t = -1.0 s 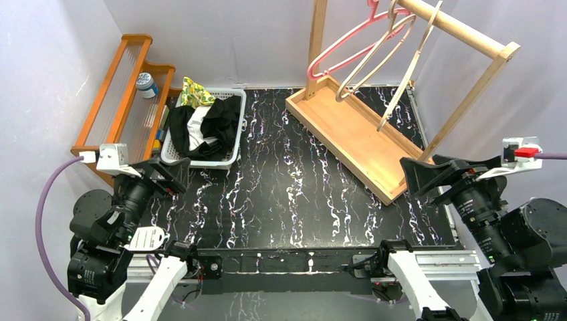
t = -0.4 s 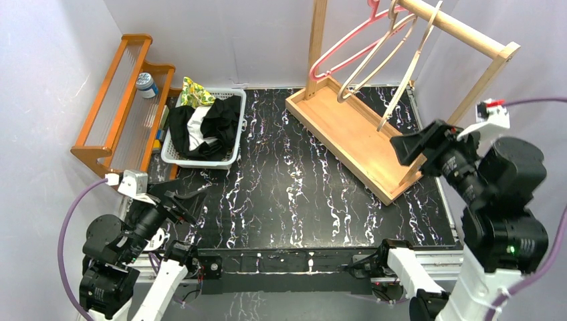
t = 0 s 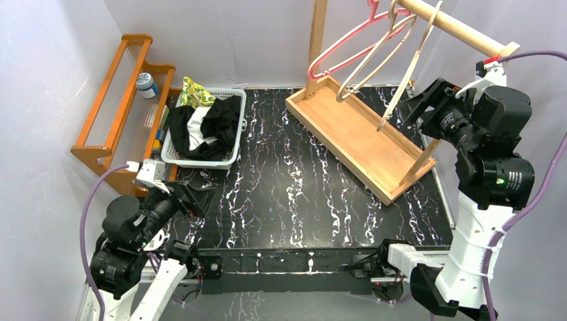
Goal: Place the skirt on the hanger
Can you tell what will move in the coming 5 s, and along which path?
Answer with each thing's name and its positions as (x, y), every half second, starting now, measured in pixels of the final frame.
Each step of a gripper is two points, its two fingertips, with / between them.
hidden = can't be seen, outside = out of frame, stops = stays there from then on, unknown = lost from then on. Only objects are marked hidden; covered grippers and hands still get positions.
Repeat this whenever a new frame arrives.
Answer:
black skirt: (207, 129) (207, 129) (207, 129) (208, 128) (209, 115) (219, 119) (236, 158) (257, 170) (260, 191) stops
white cloth: (198, 128) (198, 128) (198, 128) hidden (194, 143) (191, 149) (197, 140) (203, 133) stops
yellow floral cloth: (196, 94) (196, 94) (196, 94) (197, 98) (198, 103) hidden (205, 117) stops
robot's left gripper: (192, 181)/(217, 186) (195, 178)/(220, 177) (207, 155)/(228, 149) (220, 135)/(222, 134) (205, 83)/(207, 83) (207, 74)/(209, 74) (240, 128)/(241, 128) (246, 134)/(247, 134) (228, 144)/(246, 138) (219, 156)/(240, 153) (218, 198)/(240, 190)
robot's right gripper: (401, 103)/(421, 112) (396, 101)/(416, 107) (375, 157)/(392, 160) (360, 179)/(374, 184) (361, 177)/(375, 183) (360, 172)/(373, 179) (354, 175)/(369, 183) (350, 177)/(365, 182) (346, 182)/(362, 186) (339, 188)/(354, 189) (298, 211)/(316, 206)

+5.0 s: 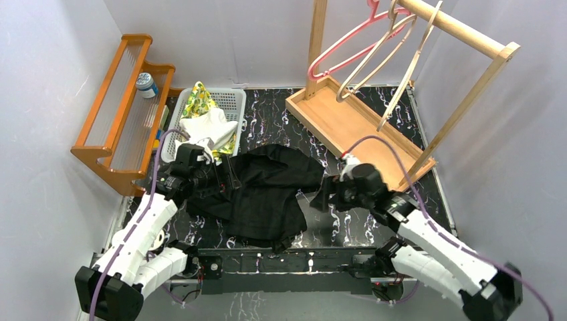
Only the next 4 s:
black skirt: (259, 192) (259, 192) (258, 193) (255, 189) (254, 186) (253, 184) stops
robot's left gripper: (218, 190)/(240, 184) (222, 204)/(243, 192) (225, 213)/(243, 199) (224, 216)/(240, 206) (227, 200)/(244, 195) (251, 182)/(261, 181) (254, 170)/(262, 169) (264, 169)/(265, 169) (255, 145)/(256, 145)
robot's right gripper: (311, 203)/(329, 201) (269, 221)/(289, 215) (272, 201)/(272, 201) (272, 171)/(272, 171) (272, 161)/(272, 161) (265, 154)/(265, 154) (266, 154)/(266, 154) (268, 157)/(268, 157) (270, 156)/(287, 160)

